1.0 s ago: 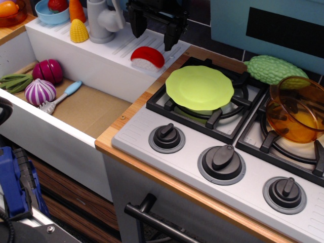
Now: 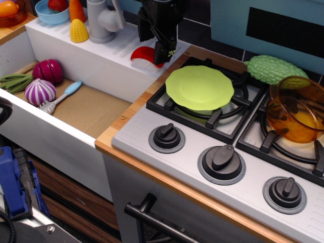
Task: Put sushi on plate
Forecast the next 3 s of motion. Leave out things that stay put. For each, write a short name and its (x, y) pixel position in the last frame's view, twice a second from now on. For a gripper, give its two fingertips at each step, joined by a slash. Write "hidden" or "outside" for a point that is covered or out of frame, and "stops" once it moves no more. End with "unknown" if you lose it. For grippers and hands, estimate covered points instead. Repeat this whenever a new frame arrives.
red and white sushi: (147, 58) (147, 58) (147, 58) (149, 54) (153, 45) (174, 48) (183, 59)
black robot gripper: (143, 41)/(159, 63) (152, 36)/(157, 57) (146, 47)/(146, 71) (148, 51)/(149, 67) (153, 42)/(155, 56) (171, 48)/(181, 62) (178, 59)/(191, 73)

